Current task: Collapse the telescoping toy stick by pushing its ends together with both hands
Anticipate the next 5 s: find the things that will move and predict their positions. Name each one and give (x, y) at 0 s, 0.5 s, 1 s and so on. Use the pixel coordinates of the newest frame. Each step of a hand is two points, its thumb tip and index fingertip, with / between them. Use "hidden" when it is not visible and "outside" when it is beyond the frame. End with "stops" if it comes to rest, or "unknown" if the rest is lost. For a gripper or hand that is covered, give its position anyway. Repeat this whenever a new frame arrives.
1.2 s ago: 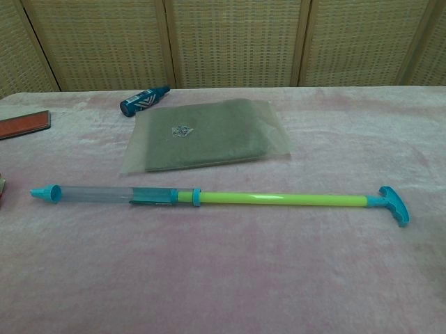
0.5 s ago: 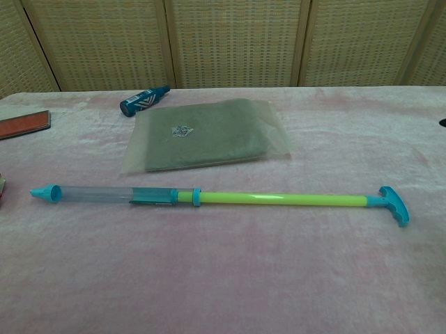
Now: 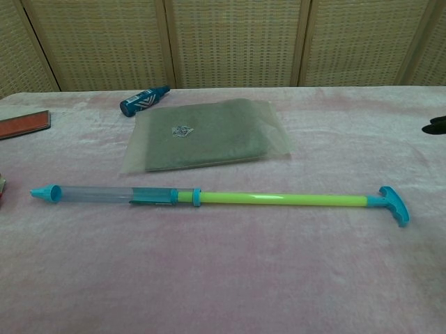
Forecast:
green and blue telescoping toy stick: (220, 198) (220, 198) (220, 198) (220, 198) (220, 198) (219, 198) (210, 174) (197, 135) (202, 128) (206, 127) (206, 129)
left robot hand: outside outside outside outside outside outside outside outside outside (1, 112)/(7, 79) (4, 124)/(24, 93)
right robot hand: (445, 212)/(423, 129) (399, 209)/(379, 163) (349, 219)/(340, 193) (350, 210)/(342, 190) (363, 207)/(356, 190) (372, 207)/(369, 194) (371, 182)/(370, 170) (371, 143)/(370, 130) (376, 136)/(375, 122) (381, 136)/(380, 122) (380, 138)/(380, 124)

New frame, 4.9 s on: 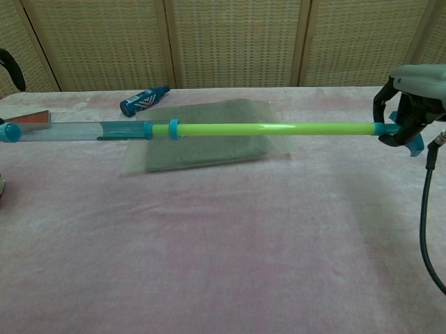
green and blue telescoping toy stick: (206, 129) (206, 129) (206, 128) (206, 131) (207, 140) (206, 157) (201, 168) (204, 175) (215, 185) (233, 199) (233, 198)
left robot hand: (3, 122)/(22, 90) (10, 135)/(31, 105) (16, 143)/(32, 119) (22, 144)/(32, 127) (40, 149)/(51, 132) (70, 163)/(82, 144) (89, 176)/(100, 157) (101, 182)/(115, 162) (109, 187)/(131, 155) (88, 203)/(128, 120) (43, 194)/(85, 99)
right robot hand: (380, 138)/(379, 124) (383, 137)/(382, 123) (385, 136)/(384, 122) (382, 138)/(380, 124) (366, 150)/(363, 135) (336, 171)/(332, 155) (319, 181)/(316, 166) (314, 188)/(311, 171) (316, 200)/(308, 170) (345, 222)/(303, 146) (389, 224)/(343, 132)

